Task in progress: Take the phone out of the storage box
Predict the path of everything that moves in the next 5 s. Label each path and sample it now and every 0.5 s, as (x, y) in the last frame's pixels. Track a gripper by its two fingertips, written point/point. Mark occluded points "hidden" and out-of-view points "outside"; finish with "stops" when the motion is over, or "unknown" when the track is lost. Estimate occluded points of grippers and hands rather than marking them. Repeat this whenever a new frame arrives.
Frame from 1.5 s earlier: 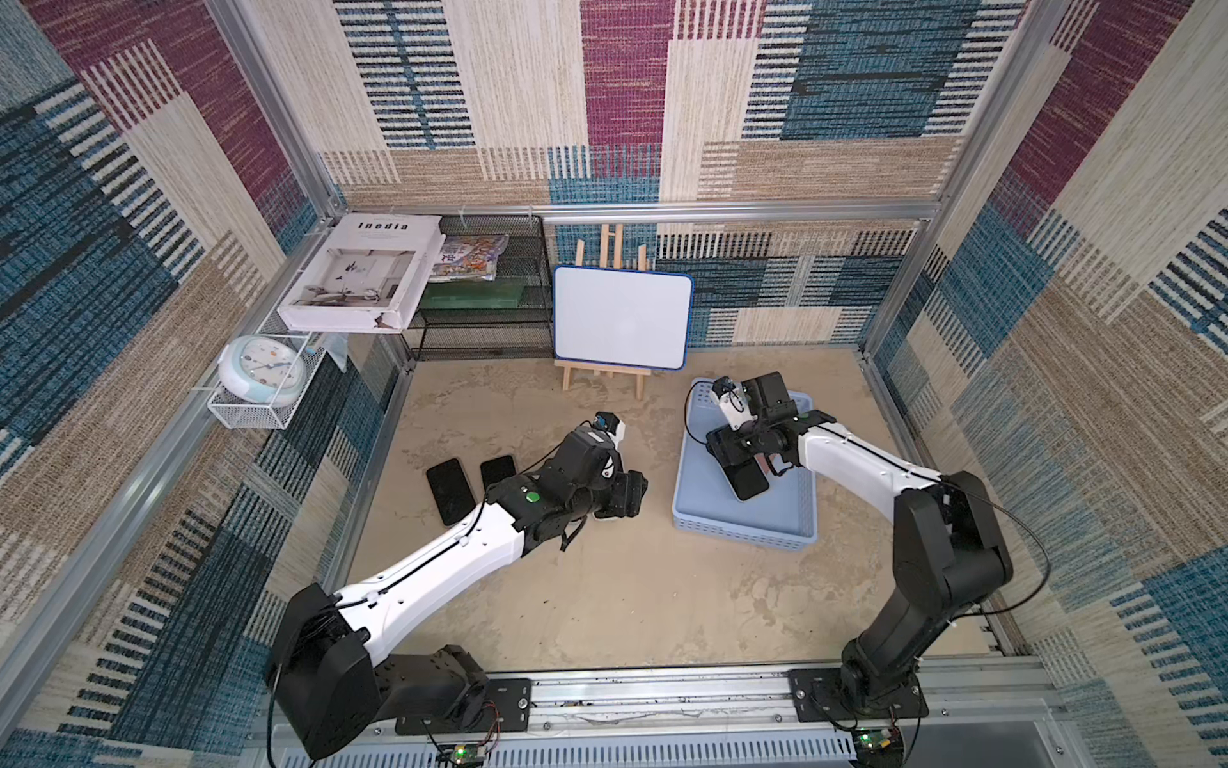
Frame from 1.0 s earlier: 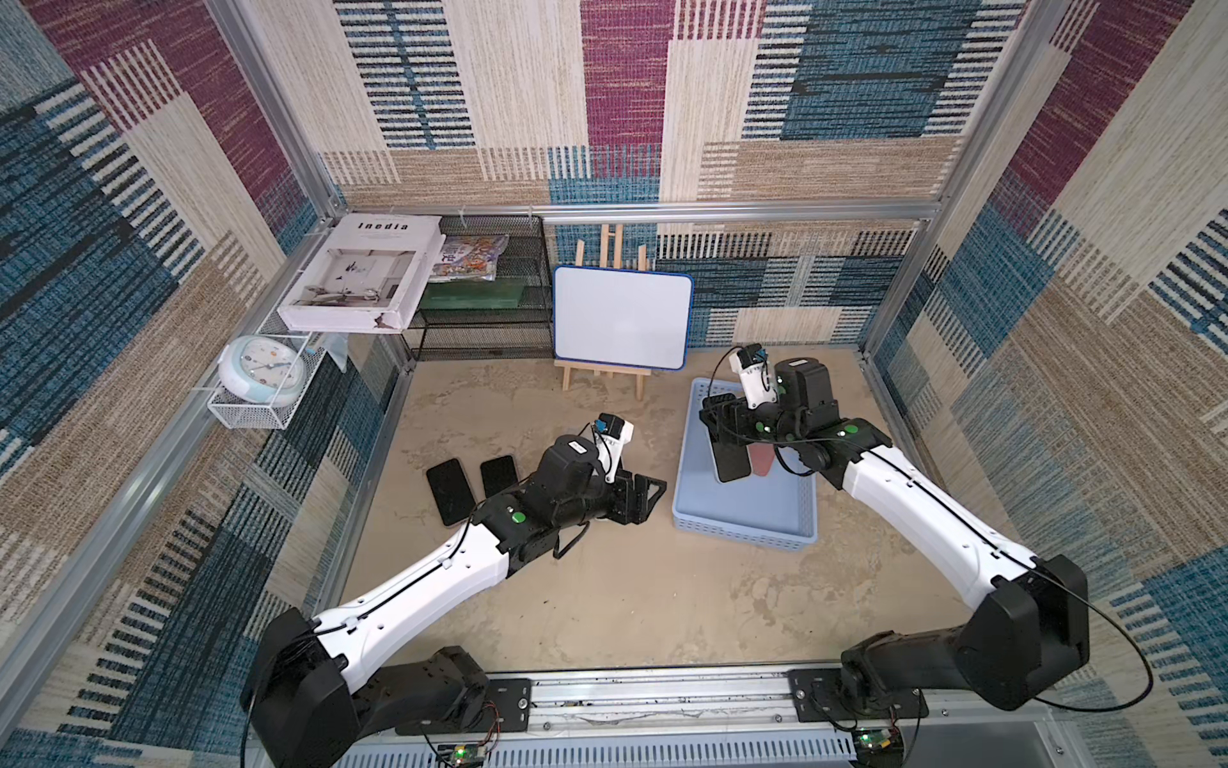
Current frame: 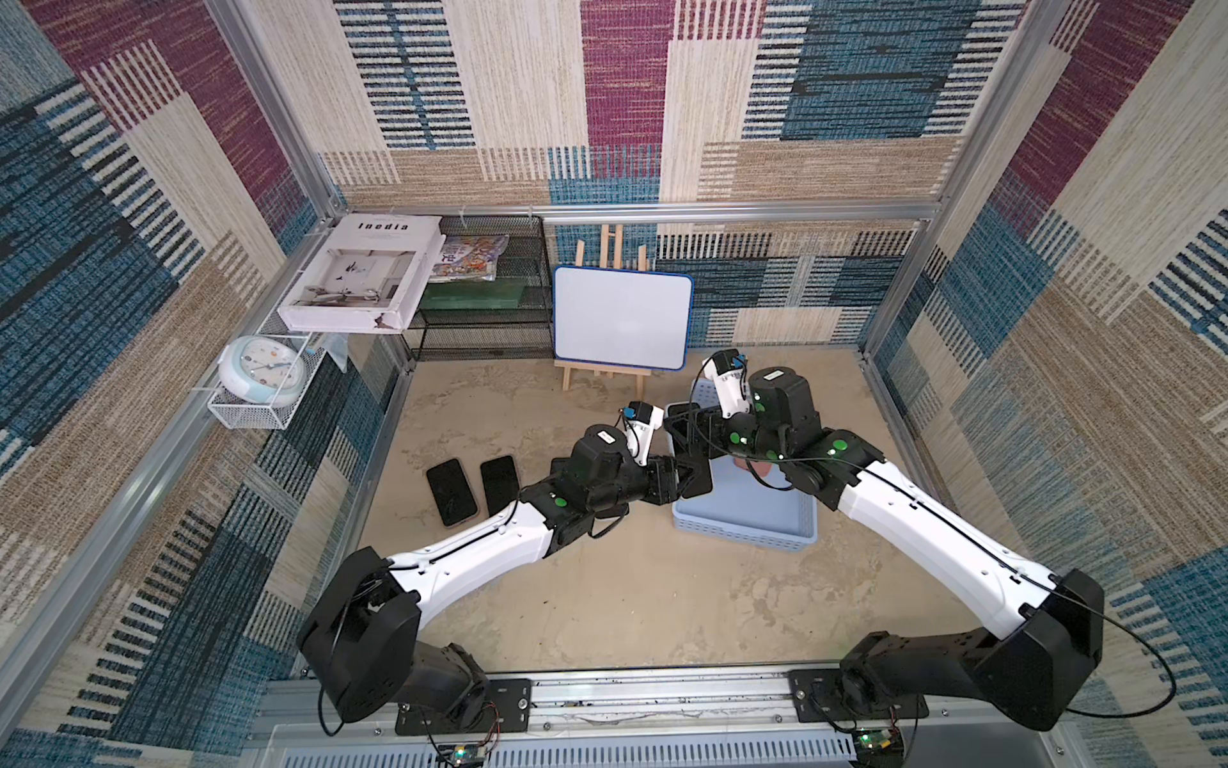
black phone: (689, 449) (633, 429) (577, 408) (540, 400) (533, 410) (525, 420) stops
robot's left gripper: (680, 466)/(700, 469) (671, 465)/(676, 465) (572, 424)/(576, 422) (540, 411)/(544, 408) (529, 425)/(533, 422) (514, 438)/(533, 424) (520, 414)/(545, 404) (607, 429)/(635, 432) (624, 448)/(653, 456) (617, 454)/(646, 464) (611, 457)/(641, 468)
robot's right gripper: (667, 422)/(698, 415) (684, 423)/(728, 419) (707, 452)/(751, 451) (723, 459)/(765, 458) (726, 459)/(767, 460) (727, 458)/(768, 459) (732, 451)/(775, 454) (732, 438)/(776, 446) (737, 436)/(780, 452) stops

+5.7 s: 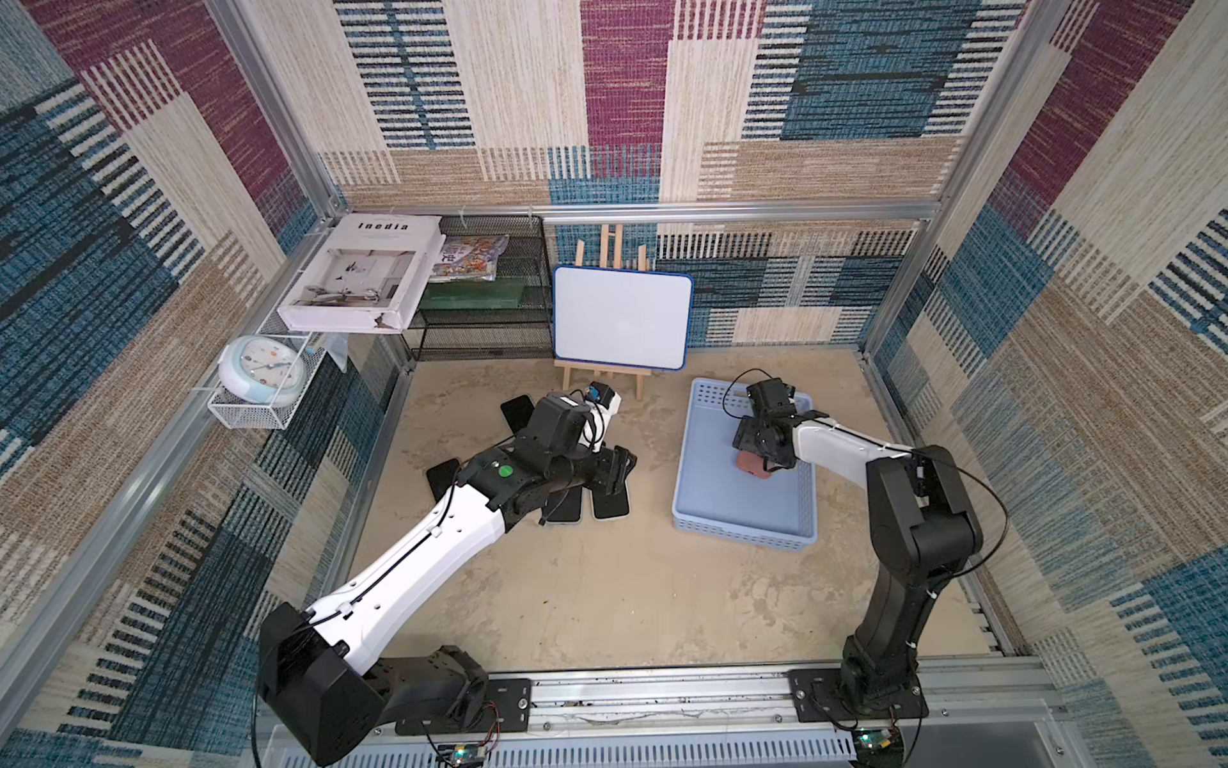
pink phone with black screen: (758, 447) (731, 417) (708, 405) (705, 411) (706, 412) (676, 406) hidden hidden hidden hidden hidden
robot's left gripper: (605, 451)/(635, 462) (630, 469)/(657, 479) (675, 466)/(700, 472) (688, 452)/(712, 453) (707, 444)/(715, 444) (696, 447)/(701, 448) (575, 431)/(582, 430) (517, 438)/(523, 440) (484, 432)/(489, 434) (473, 427)/(478, 429) (469, 429)/(484, 435)
robot's right gripper: (744, 438)/(779, 450) (716, 414)/(752, 420) (681, 406)/(718, 406) (687, 414)/(724, 414) (689, 415)/(725, 415) (694, 417)/(737, 419) (711, 427)/(757, 428) (707, 460)/(751, 458) (714, 459)/(757, 458) stops

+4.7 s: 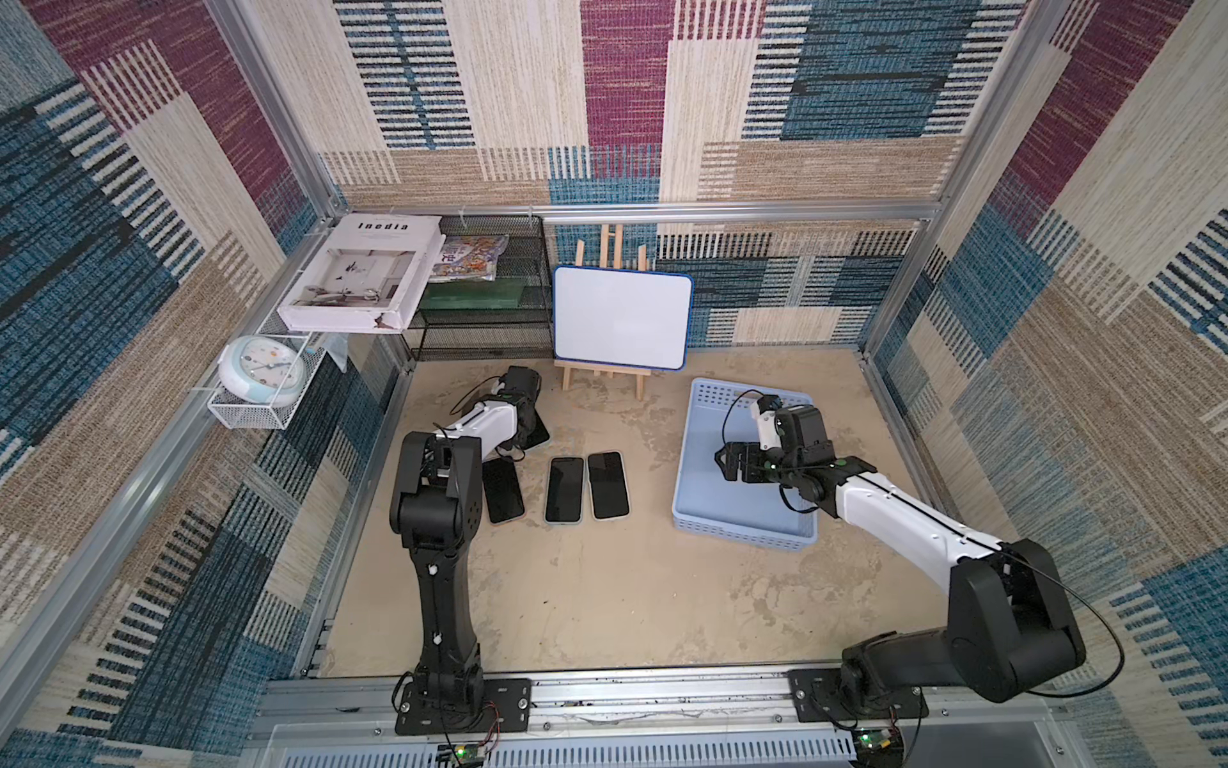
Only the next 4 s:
robot's left gripper: (471, 430)/(476, 432) (471, 430)/(488, 437) (484, 414)/(511, 421) (470, 448)/(523, 448) (462, 489)/(512, 485) (463, 471)/(513, 467) (468, 469)/(514, 467) (468, 462)/(515, 461) (453, 469)/(501, 461)
robot's right gripper: (716, 457)/(758, 457) (716, 457)/(757, 458) (727, 459)/(770, 461) (752, 432)/(800, 427) (789, 449)/(840, 447) stops

